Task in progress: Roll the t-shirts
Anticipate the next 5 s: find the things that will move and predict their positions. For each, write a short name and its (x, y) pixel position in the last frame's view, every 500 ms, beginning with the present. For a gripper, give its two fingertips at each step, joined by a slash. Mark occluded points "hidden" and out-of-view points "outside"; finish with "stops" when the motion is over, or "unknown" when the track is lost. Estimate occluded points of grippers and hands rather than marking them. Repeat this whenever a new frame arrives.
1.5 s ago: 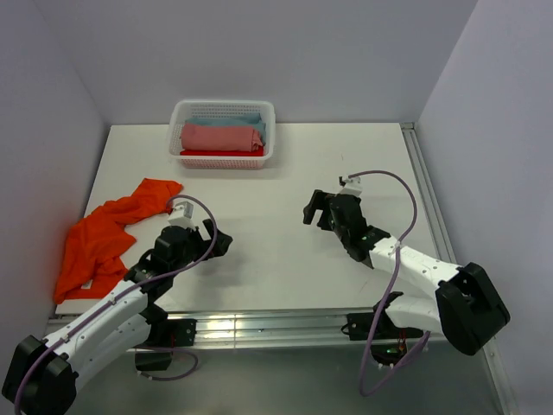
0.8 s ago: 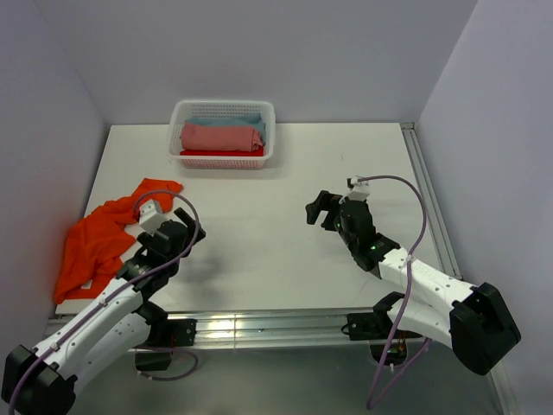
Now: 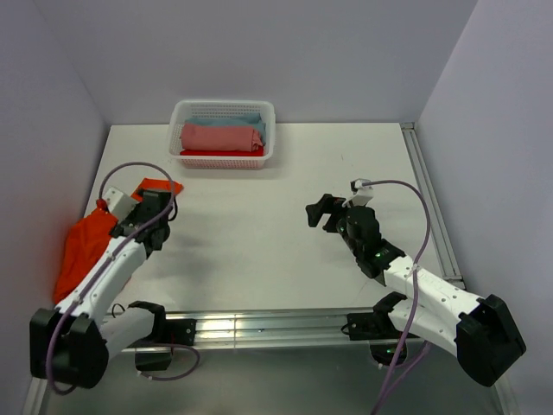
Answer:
orange t-shirt: (104, 239) (104, 239) (104, 239) (106, 237) (162, 221) (243, 224) (264, 230) stops
white basket of rolled shirts: (222, 134) (222, 134) (222, 134) (222, 134) (222, 134) (222, 134) (222, 134) (219, 134) (211, 134) (187, 134) (162, 134)
robot's left gripper: (138, 235)/(155, 209) (110, 248)/(115, 219) (113, 255)/(117, 228) (120, 231)/(120, 231) (186, 176)/(186, 176) (290, 179)/(290, 179) (293, 184)/(323, 185) (293, 153)/(316, 151) (281, 152)/(301, 145) (216, 144)/(235, 133) (209, 145)/(231, 134)
robot's right gripper: (307, 206)/(332, 209) (306, 209)/(330, 211) (305, 209)/(329, 211) (306, 210)/(329, 211) (307, 209)/(331, 211) (319, 206)/(343, 210) (327, 209)/(349, 214) (327, 210)/(349, 215) (328, 209)/(350, 215) (328, 209)/(349, 215) (324, 212)/(346, 216)

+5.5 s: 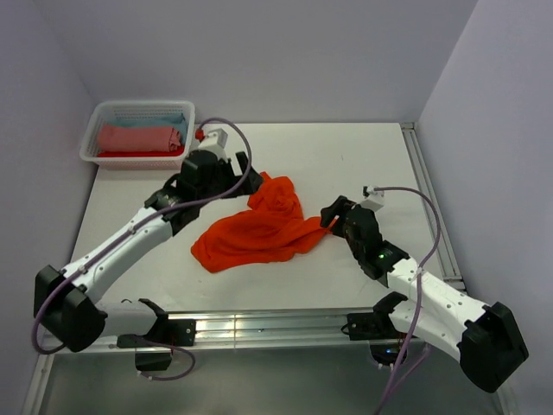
orange t-shirt: (264, 231) (264, 231) (264, 231) (274, 230) (286, 229) (298, 227) (319, 249) (284, 243) (272, 244) stops
robot's left gripper: (237, 182)/(263, 179) (267, 243)/(294, 249) (272, 247)/(297, 253) (279, 251)/(284, 252) (282, 236)/(282, 236) (277, 203)/(277, 203) (273, 195)/(273, 195) (248, 175)/(248, 175) (213, 169)/(233, 162) (230, 231)/(250, 229) (231, 242)/(251, 239)
robot's right gripper: (323, 210)/(341, 217) (330, 218)/(346, 230) (328, 222)/(340, 232) (331, 224)/(331, 224) (337, 191)/(337, 191) (379, 159)/(379, 159) (386, 144)/(386, 144) (317, 146)/(318, 147) (322, 162)/(335, 169) (339, 237)/(355, 249) (344, 262)/(360, 277)

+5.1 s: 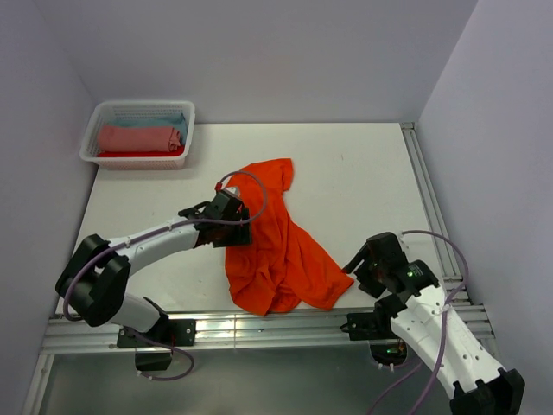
orange t-shirt: (272, 244) (272, 243) (272, 242) (272, 232) (279, 213) (279, 207) (279, 207) (279, 207) (281, 204) (284, 198) (285, 197)
robot's left gripper: (232, 243)/(251, 241) (242, 242)/(246, 242) (226, 228)/(226, 228) (201, 227)/(201, 227) (206, 197)/(218, 190) (213, 221)/(232, 213) (225, 268)/(244, 263) (234, 268)/(243, 266) (253, 252)/(253, 252) (270, 229)/(270, 229) (281, 215)/(285, 215)
robot's right gripper: (343, 271)/(359, 286) (344, 285)/(349, 291) (350, 265)/(350, 265) (372, 226)/(372, 226) (367, 154)/(375, 169) (351, 203)/(360, 213) (332, 238)/(343, 246) (321, 242)/(332, 249) (307, 249)/(315, 252) (289, 252)/(301, 255) (282, 246)/(292, 248)

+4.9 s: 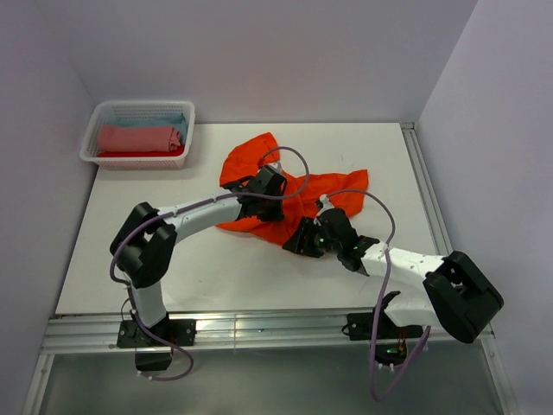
robot's left gripper: (280, 218)/(283, 218) (282, 204)/(295, 203) (258, 199)/(272, 198) (241, 226)/(254, 224) (246, 228)/(262, 227) (259, 236)/(273, 236) (280, 226)/(292, 228) (285, 219)/(293, 220) (285, 220)/(294, 222) (287, 220)/(296, 222) (290, 220)/(290, 220)
robot's right gripper: (283, 246)/(293, 248) (280, 235)/(290, 236) (276, 226)/(287, 227) (286, 222)/(296, 219) (285, 232)/(296, 228) (296, 225)/(296, 225) (299, 221)/(299, 221) (296, 225)/(296, 225) (300, 222)/(300, 222) stops

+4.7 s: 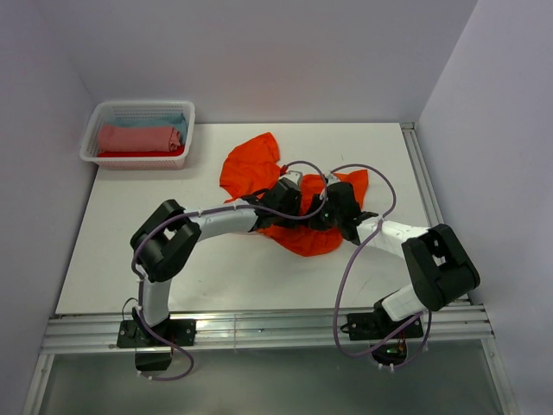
orange t-shirt: (285, 197) (285, 197) (281, 199) (266, 208) (249, 217) (250, 214) (255, 205) (258, 203) (258, 203) (258, 203) (265, 206)
robot's left gripper: (288, 220)/(297, 222) (282, 220)/(282, 220) (244, 223)/(244, 223) (172, 228)/(172, 228) (161, 232)/(161, 232) (161, 232)/(161, 232) (165, 231)/(165, 231) (169, 229)/(169, 229) (169, 229)/(169, 229) (169, 229)/(169, 229) (173, 229)/(173, 229)
robot's right gripper: (301, 221)/(301, 221) (300, 223)/(300, 223) (302, 221)/(312, 222) (319, 226)/(334, 233) (315, 240)/(329, 248) (321, 237)/(321, 237) (328, 160)/(342, 170) (327, 221)/(337, 227) (320, 222)/(330, 230) (318, 220)/(323, 224) (338, 229)/(338, 229)

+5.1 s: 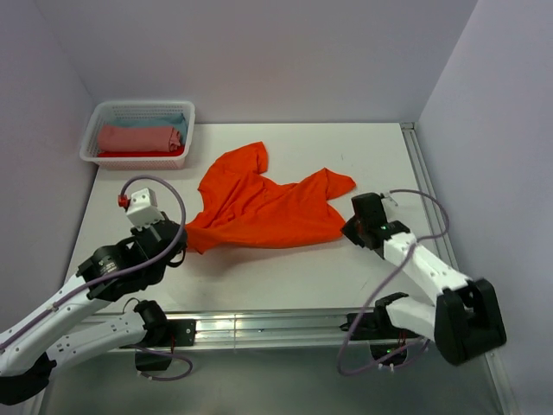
orange t-shirt: (266, 207) (280, 216) (284, 205) (295, 160) (260, 178) (281, 191) (285, 119) (274, 131) (261, 181) (248, 231) (253, 235)
robot's left gripper: (177, 229)/(177, 229) (190, 231)/(190, 231) (206, 202)/(206, 202) (190, 110)/(190, 110) (41, 86)/(41, 86) (167, 75)/(167, 75) (176, 21)/(176, 21) (212, 112)/(212, 112) (158, 79)/(158, 79) (64, 104)/(64, 104) (137, 131)/(137, 131)
robot's right gripper: (345, 232)/(345, 232) (373, 248)/(373, 248) (370, 229)/(370, 229) (379, 116)/(379, 116) (480, 130)/(480, 130) (411, 101)/(411, 101) (418, 19)/(418, 19) (377, 131)/(377, 131) (406, 118)/(406, 118) (430, 166)/(430, 166) (416, 190)/(416, 190)

